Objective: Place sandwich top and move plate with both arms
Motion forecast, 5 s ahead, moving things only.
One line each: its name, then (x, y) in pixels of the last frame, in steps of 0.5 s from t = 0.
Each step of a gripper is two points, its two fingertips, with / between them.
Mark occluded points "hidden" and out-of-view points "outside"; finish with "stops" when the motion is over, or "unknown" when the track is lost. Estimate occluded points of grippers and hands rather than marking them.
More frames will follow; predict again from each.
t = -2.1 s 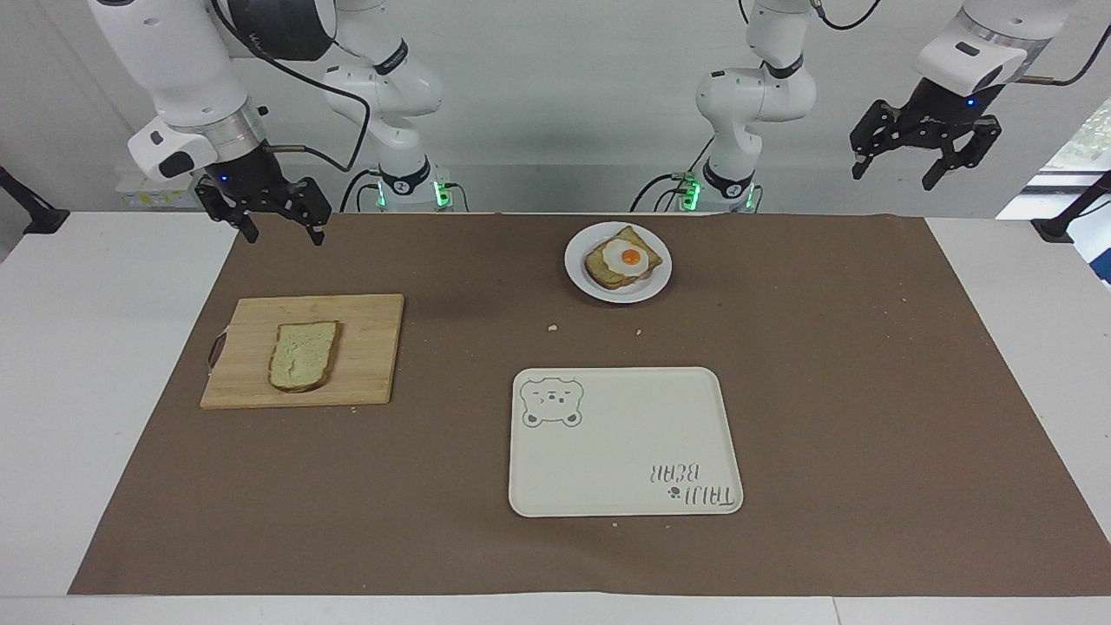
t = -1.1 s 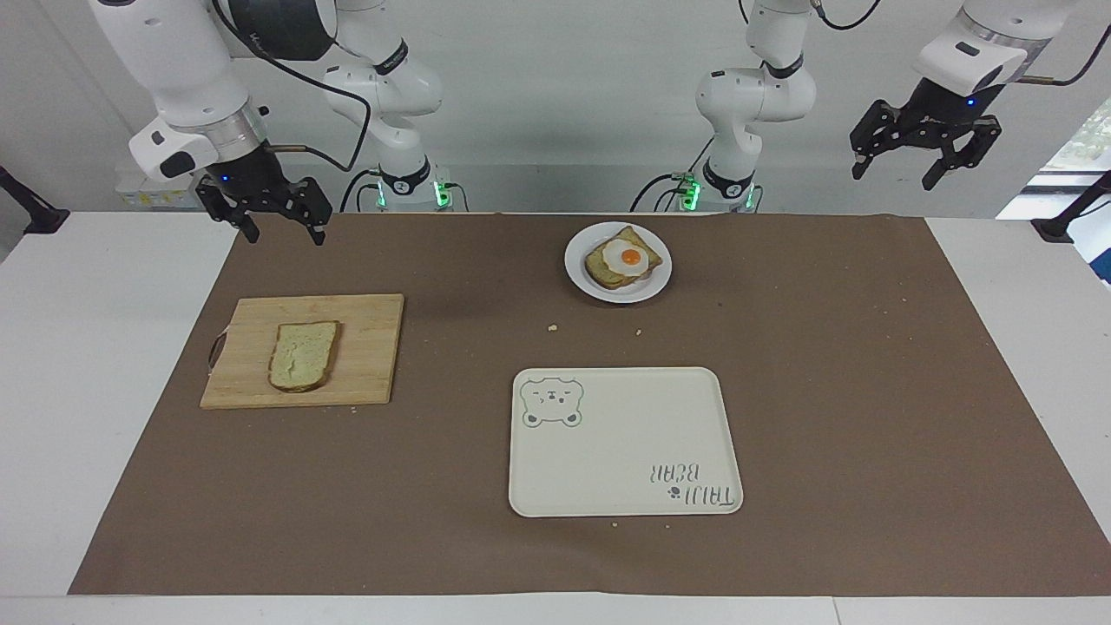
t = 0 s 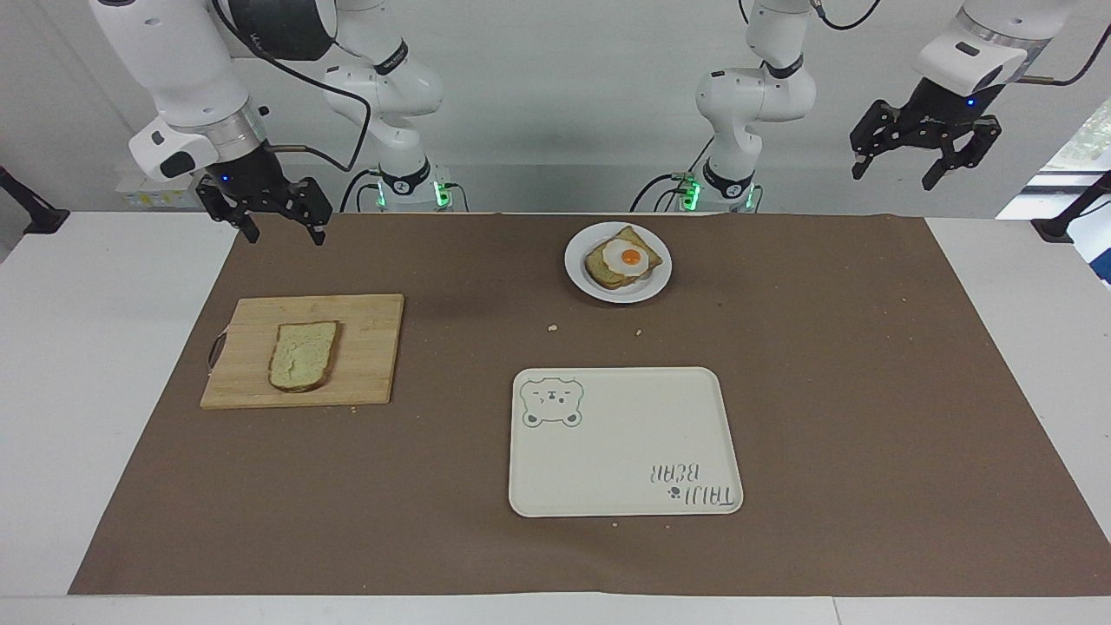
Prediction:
robot's right gripper: (256, 237)/(317, 239) (256, 237)/(317, 239) (257, 236)/(318, 239) (257, 236)/(319, 239) (237, 240)/(295, 245) (218, 283)/(272, 283) (230, 313)/(278, 306) (248, 335)/(281, 329) (264, 343)/(282, 341) (276, 341)/(278, 340) (272, 333)/(274, 333)

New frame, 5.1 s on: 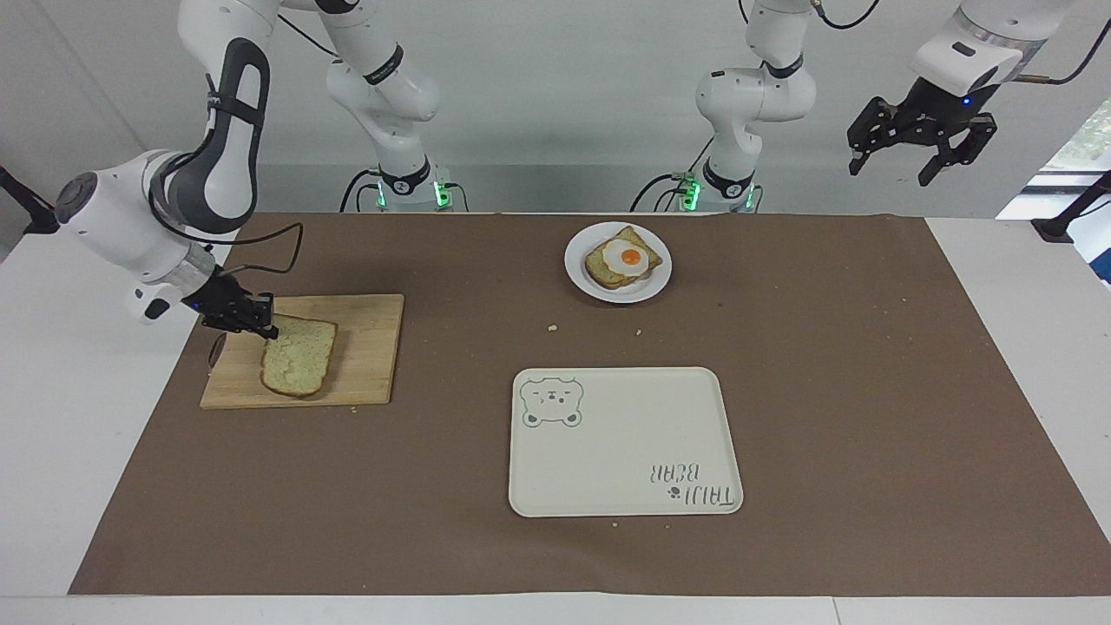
plain bread slice: (299, 356) (356, 345) (509, 311) (581, 289) (610, 270) (617, 267) stops
robot's left gripper: (856, 170)/(921, 180) (856, 170)/(921, 179) (856, 170)/(921, 179) (856, 170)/(921, 179) (856, 170)/(921, 179) (856, 169)/(921, 179) (856, 169)/(920, 178) (853, 166)/(917, 175) (836, 158)/(893, 171) (787, 190)/(832, 208) (738, 218)/(770, 238)
robot's right gripper: (277, 333)/(280, 333) (370, 314)/(372, 313) (486, 300)/(488, 299) (564, 266)/(567, 265) (589, 245)/(591, 245) (598, 244)/(601, 244) (584, 236)/(611, 243) (536, 226)/(575, 233) (452, 234)/(500, 238) (360, 244)/(417, 245) (276, 229)/(339, 233)

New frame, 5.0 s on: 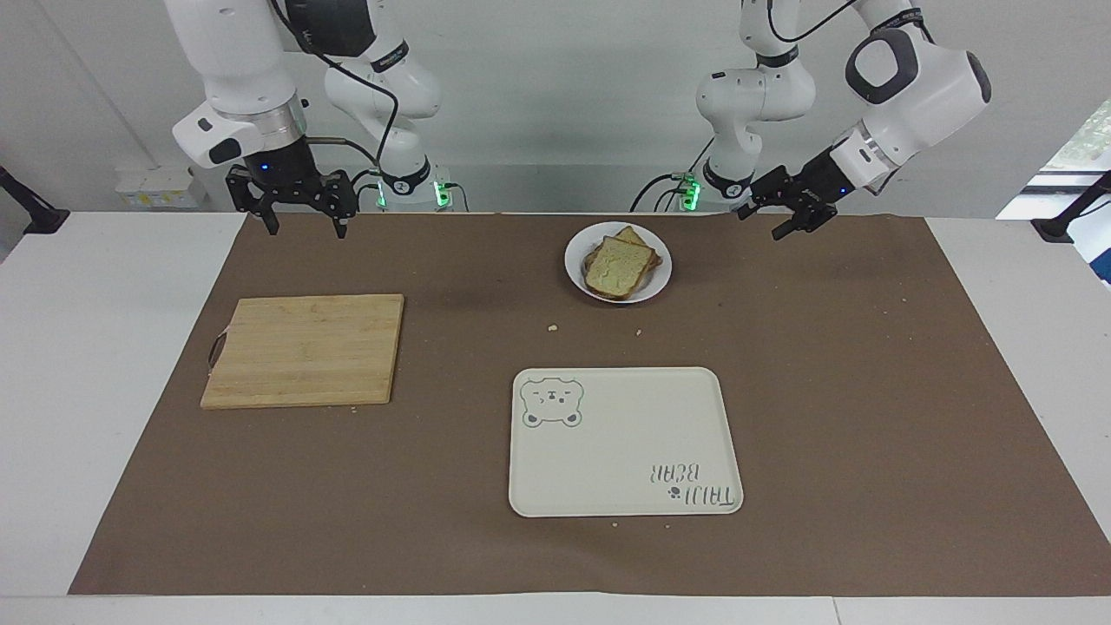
plain bread slice: (620, 267) (620, 267) (620, 267) (618, 267) (615, 267) (610, 270) (622, 294) (639, 325) (654, 388) (652, 425) (641, 443)
white round plate: (618, 262) (618, 262) (618, 262) (617, 262) (615, 262) (610, 263) (619, 287) (632, 316) (642, 377) (640, 413) (632, 432)
egg-topped bread slice: (623, 259) (623, 259) (623, 259) (622, 259) (620, 259) (616, 260) (621, 282) (630, 310) (640, 369) (639, 405) (630, 424)
fried egg: hidden hidden hidden hidden hidden hidden hidden hidden (647, 391) (642, 402) (634, 420)
robot's left gripper: (738, 218)/(770, 238) (709, 242)/(733, 266) (670, 270)/(688, 290) (653, 274)/(665, 288) (651, 282)/(654, 285) (647, 285)/(649, 287) (654, 292)/(656, 294) (682, 318)/(682, 319) (704, 376)/(705, 378) (690, 419)/(691, 420) (682, 423)/(686, 426)
robot's right gripper: (276, 229)/(339, 233) (253, 228)/(316, 233) stops

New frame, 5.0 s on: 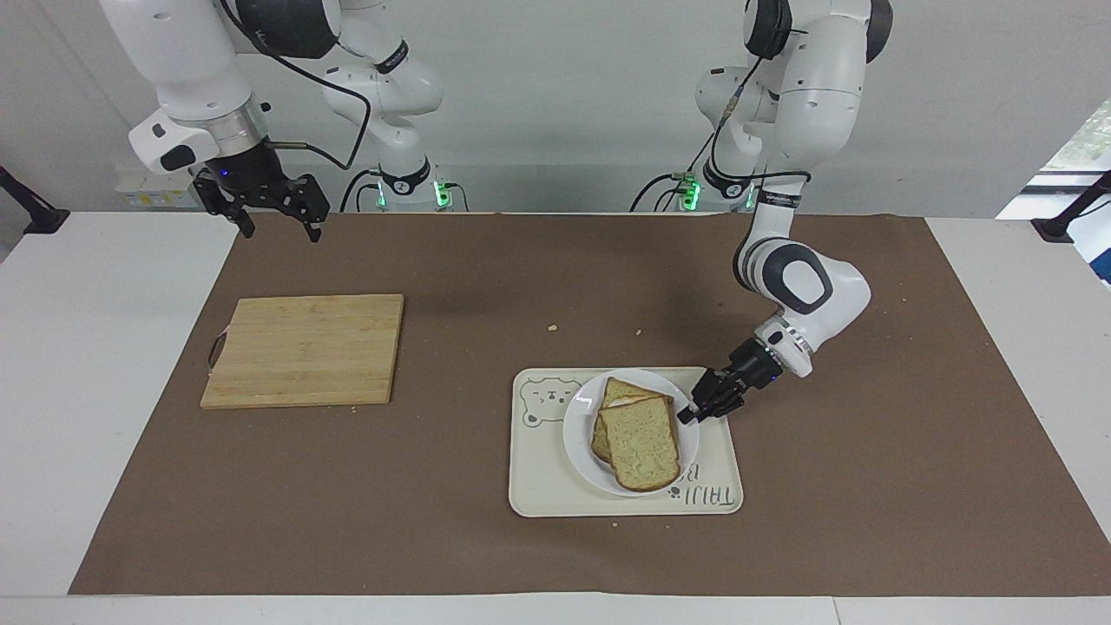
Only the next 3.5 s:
robot's left gripper: (682, 423)/(686, 426) (705, 413)/(728, 428) (742, 416)/(775, 429) (799, 382)/(847, 396) (852, 295)/(915, 307) (860, 213)/(923, 227) (881, 192)/(945, 204) (869, 190)/(932, 200)

